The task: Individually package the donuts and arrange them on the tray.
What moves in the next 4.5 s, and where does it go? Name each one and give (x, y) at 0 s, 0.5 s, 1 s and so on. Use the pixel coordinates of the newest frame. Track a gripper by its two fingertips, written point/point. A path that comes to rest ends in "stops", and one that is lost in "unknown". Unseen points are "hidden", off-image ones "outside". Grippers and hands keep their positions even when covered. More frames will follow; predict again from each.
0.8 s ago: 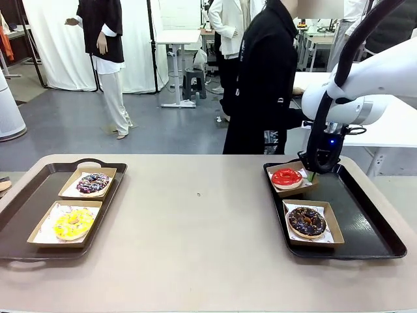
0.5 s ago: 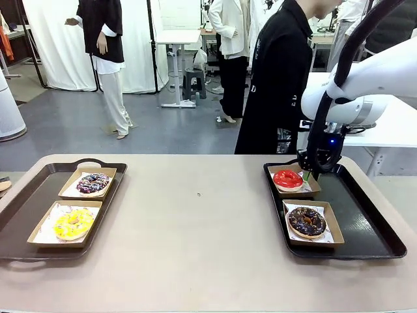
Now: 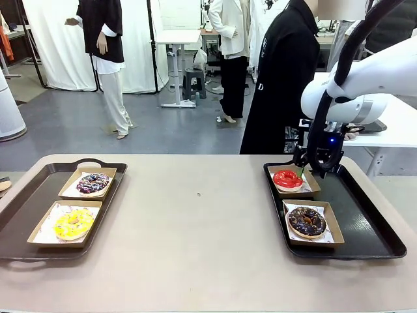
robot's right gripper: (321, 178)/(300, 177) (325, 175)/(299, 172) (361, 179)/(339, 166) (394, 181)/(392, 162) (400, 178)/(407, 155) (403, 178)/(411, 154) stops

